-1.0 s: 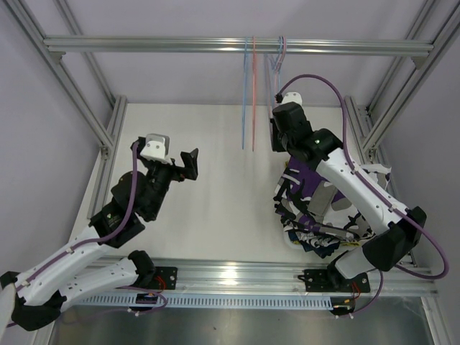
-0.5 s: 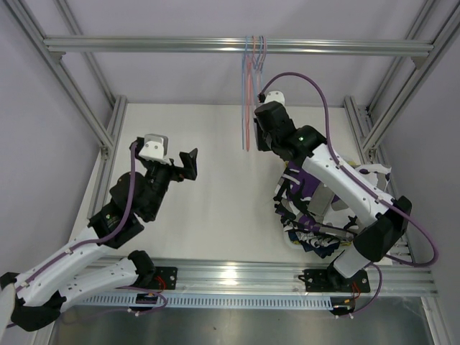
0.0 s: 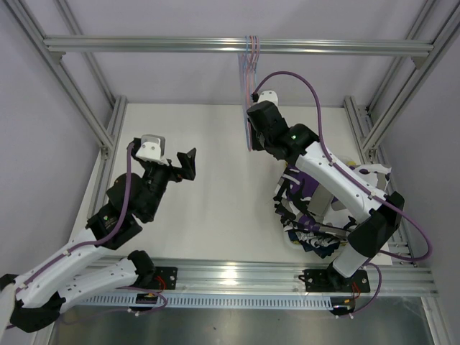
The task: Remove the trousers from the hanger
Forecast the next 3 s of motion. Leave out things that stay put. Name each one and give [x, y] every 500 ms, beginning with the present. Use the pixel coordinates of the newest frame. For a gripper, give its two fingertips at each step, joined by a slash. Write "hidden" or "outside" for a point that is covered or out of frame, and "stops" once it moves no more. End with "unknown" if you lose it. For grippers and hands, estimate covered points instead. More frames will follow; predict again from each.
robot's left gripper: [162, 142]/[194, 148] [163, 142]/[194, 148] [162, 142]/[194, 148] [148, 140]/[181, 144] [140, 141]/[174, 143] [136, 141]/[170, 142] [118, 143]/[152, 140]
robot's right gripper: [258, 139]/[258, 139] [252, 143]/[268, 141] [264, 140]/[289, 138] [314, 154]/[345, 153] [346, 178]/[378, 182] [331, 170]/[363, 174] [318, 167]/[349, 172]

